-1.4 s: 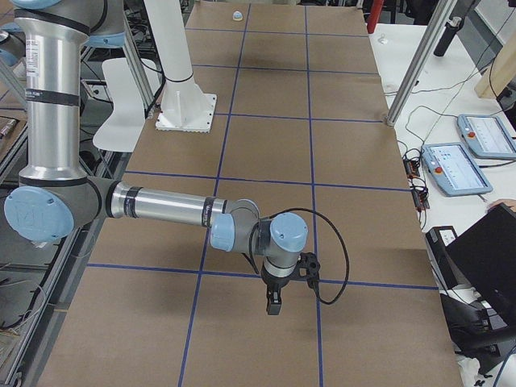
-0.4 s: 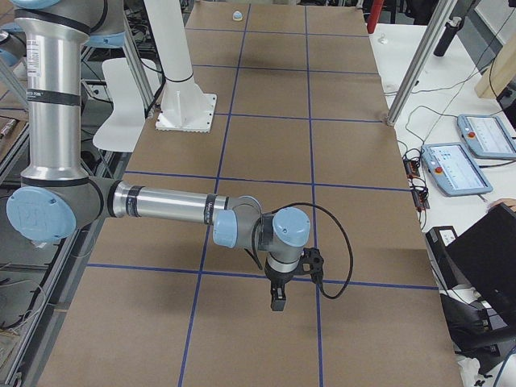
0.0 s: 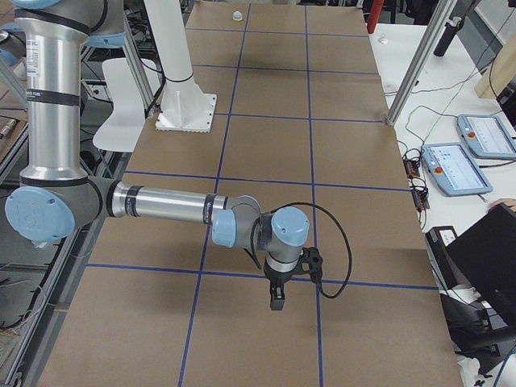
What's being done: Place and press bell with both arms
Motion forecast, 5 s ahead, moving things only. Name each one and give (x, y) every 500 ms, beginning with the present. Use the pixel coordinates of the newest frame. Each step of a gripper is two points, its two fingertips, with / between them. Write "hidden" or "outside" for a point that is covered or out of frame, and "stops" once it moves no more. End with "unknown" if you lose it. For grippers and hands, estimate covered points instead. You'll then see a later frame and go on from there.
robot's left gripper: outside outside outside outside/(300, 1) outside/(282, 6) (263, 3)/(259, 10) (248, 3)/(245, 10) (243, 3)/(239, 10) (242, 5)/(238, 11) stops
robot's right gripper: (272, 276)/(274, 305) (269, 278)/(271, 307) (268, 279)/(269, 308) (263, 282)/(263, 312) (254, 288)/(253, 318) stops

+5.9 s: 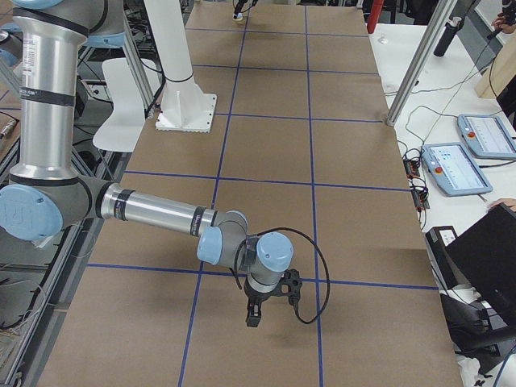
small blue and white bell: (237, 16) (237, 16) (237, 16) (238, 16) (239, 16) (242, 17) (246, 17) (259, 18) (285, 21) (311, 23) (315, 47)
robot's left gripper: (242, 8)/(238, 14) (242, 9)/(237, 14) (244, 9)/(239, 15) (243, 10)/(239, 15) (242, 10)/(239, 15) (242, 11)/(239, 15) (245, 11)/(241, 15) (262, 15)/(258, 19) (290, 20)/(285, 24) (315, 22)/(310, 27) (320, 44)/(315, 49)
robot's right gripper: (251, 290)/(250, 320) (251, 290)/(250, 320) (251, 290)/(249, 320) (251, 290)/(249, 320) (251, 290)/(250, 320) (251, 290)/(250, 320) (251, 290)/(250, 319) (255, 288)/(254, 317) (259, 282)/(259, 311) (265, 274)/(266, 303) (273, 265)/(276, 294)

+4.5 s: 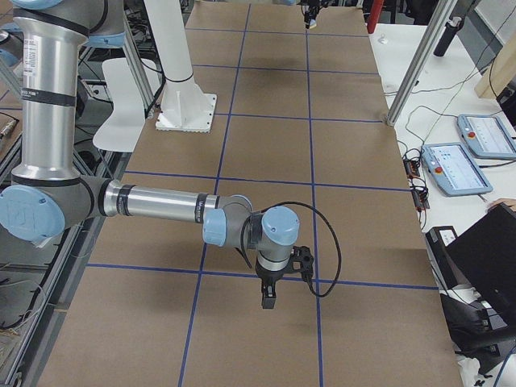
small blue and white bell: (311, 23) (315, 48) (303, 75) (290, 102) (288, 107) (285, 112) stops
robot's left gripper: (315, 22)/(310, 27) (320, 44)/(314, 50) (308, 75)/(303, 82) (292, 99)/(288, 107) (284, 108)/(280, 116) (285, 108)/(281, 117) (286, 109)/(282, 117) (291, 105)/(284, 117) (309, 89)/(303, 101) (327, 55)/(319, 66) (321, 20)/(315, 31)
robot's right gripper: (265, 274)/(266, 303) (273, 265)/(276, 293) (280, 257)/(284, 285) (292, 248)/(300, 275) (292, 243)/(299, 271) (291, 243)/(299, 270) (290, 244)/(298, 271) (291, 243)/(298, 271) (293, 238)/(300, 265) (298, 216)/(308, 242) (302, 171)/(310, 195)

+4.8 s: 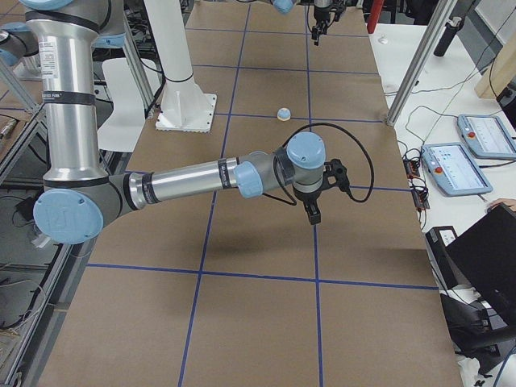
robot's left gripper: (327, 35)/(319, 45) (309, 6)/(305, 15) outside outside stops
robot's right gripper: (303, 194)/(312, 219) (300, 144)/(306, 165) (290, 110)/(292, 128) (276, 94)/(277, 109) (278, 90)/(277, 99) (279, 103)/(279, 103) (280, 107)/(280, 107) (285, 109)/(285, 109) stops

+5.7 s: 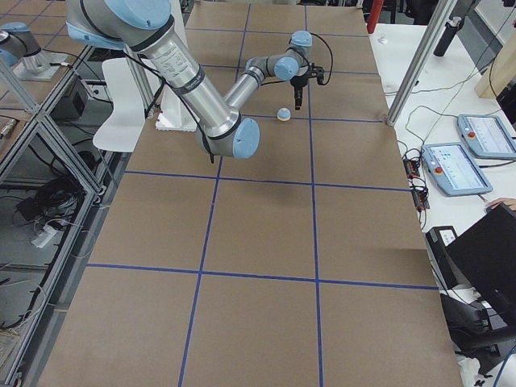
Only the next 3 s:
robot's right gripper: (297, 102)/(297, 110) (313, 133)/(319, 148) (319, 184)/(329, 203) (296, 237)/(305, 262) (272, 259)/(275, 288) (265, 263)/(268, 291) (264, 264)/(265, 293)

